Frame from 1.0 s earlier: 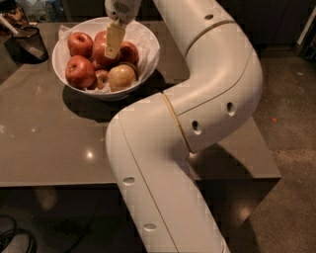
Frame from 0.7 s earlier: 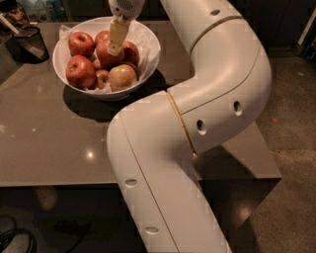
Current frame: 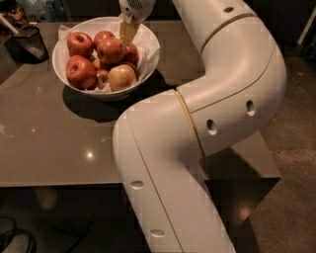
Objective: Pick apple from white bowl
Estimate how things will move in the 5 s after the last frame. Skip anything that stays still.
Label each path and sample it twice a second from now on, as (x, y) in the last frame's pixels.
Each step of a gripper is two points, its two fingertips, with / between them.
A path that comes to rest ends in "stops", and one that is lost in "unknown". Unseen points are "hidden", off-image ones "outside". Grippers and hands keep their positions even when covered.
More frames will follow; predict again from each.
red apple: (111, 51) (110, 51) (107, 53) (105, 55) stops
robot gripper: (124, 45)/(126, 41) (123, 47)/(125, 42) (120, 53)/(125, 41) (116, 59)/(125, 41) (116, 58)/(125, 40) (110, 53)/(119, 35) (108, 50)/(117, 32) (107, 54)/(118, 33) (108, 58)/(119, 37) (101, 61)/(115, 40) (96, 62)/(110, 42)

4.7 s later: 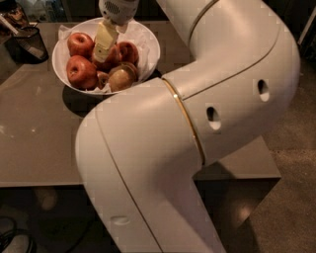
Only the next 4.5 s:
red apple: (106, 55) (105, 55) (105, 55) (105, 55) (105, 55) (105, 55) (105, 55) (104, 53) (102, 45) (98, 36)
robot gripper: (99, 61)/(113, 41) (95, 63)/(109, 42) (93, 65)/(108, 44) (92, 67)/(109, 46) (94, 68)/(110, 48) (95, 68)/(111, 49) (95, 68)/(110, 49) (94, 65)/(110, 46) (92, 57)/(108, 38) (88, 48)/(105, 30)

